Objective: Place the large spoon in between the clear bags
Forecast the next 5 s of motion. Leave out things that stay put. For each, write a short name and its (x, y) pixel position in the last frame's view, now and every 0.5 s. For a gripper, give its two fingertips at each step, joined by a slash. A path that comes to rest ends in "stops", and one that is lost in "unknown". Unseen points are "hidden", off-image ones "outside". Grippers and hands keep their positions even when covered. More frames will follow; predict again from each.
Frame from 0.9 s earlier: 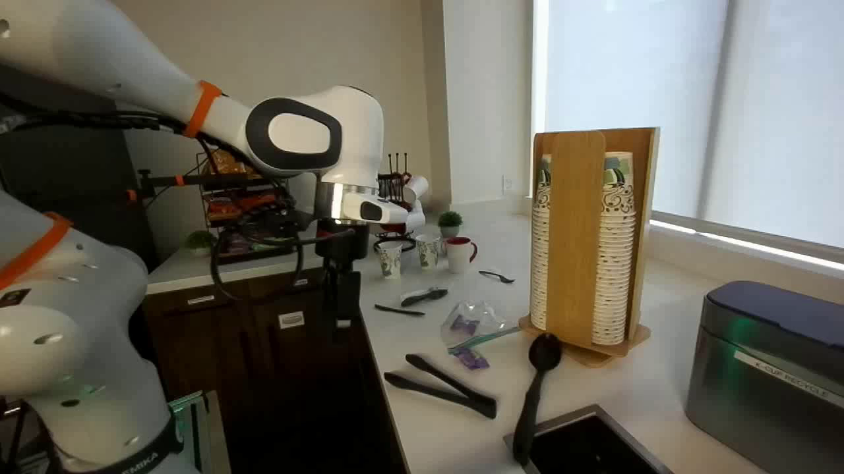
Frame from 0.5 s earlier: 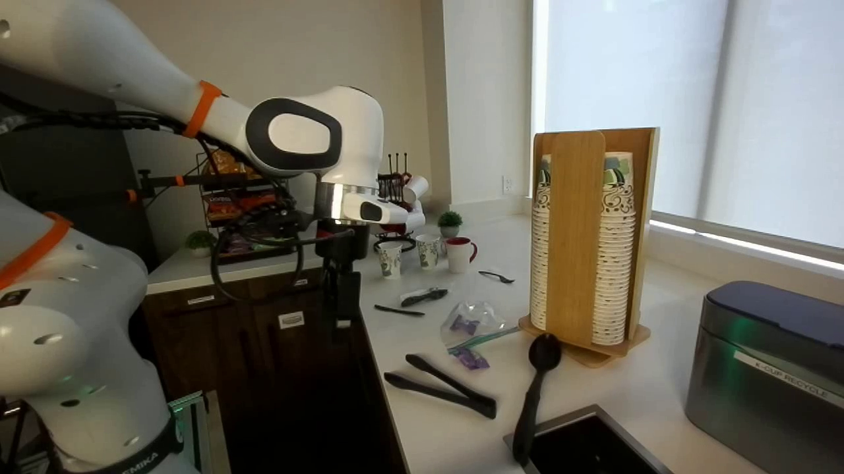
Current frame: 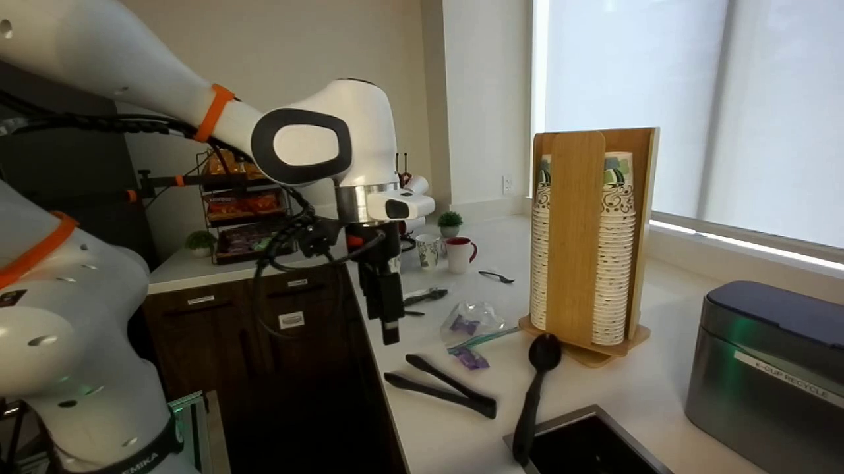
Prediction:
large black spoon: (534, 394) (534, 394) (534, 394) (534, 394) (534, 394) (534, 394) (534, 394) (539, 394) (538, 384) (501, 337) (468, 295)
gripper: (390, 342)/(375, 320) (465, 352)/(424, 332) (510, 381)/(458, 364) (533, 390)/(481, 373) (539, 390)/(486, 375) (555, 403)/(500, 390) (563, 418)/(509, 407) (553, 420)/(525, 414) (543, 408)/(528, 405) (510, 366)/(497, 364) (470, 306)/(459, 304)

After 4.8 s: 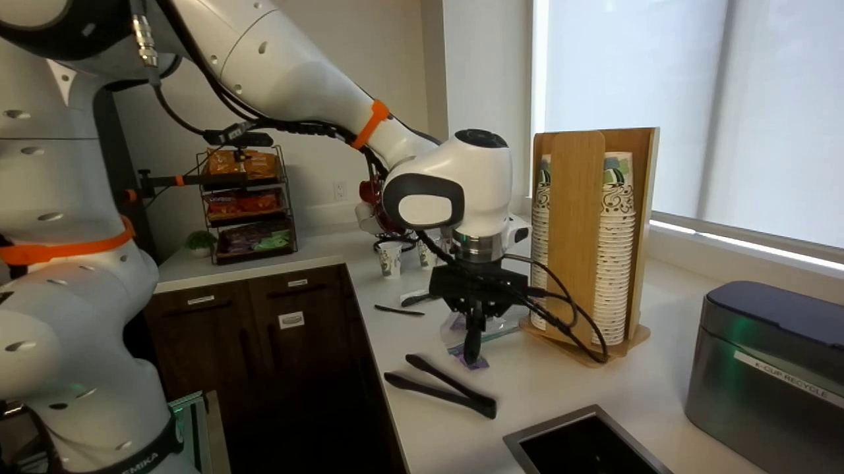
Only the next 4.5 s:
large black spoon: (479, 308) (453, 276) (436, 255) (435, 252) (452, 263) (462, 281) (452, 291) (444, 296) (441, 303) (440, 305)
gripper: (483, 330)/(470, 329) (453, 281)/(443, 278) (418, 269)/(412, 264) (417, 262)/(414, 257) (434, 267)/(431, 262) (456, 303)/(451, 299) (440, 303)/(434, 299) (434, 309)/(428, 306) (433, 316)/(424, 312) (435, 311)/(414, 302)

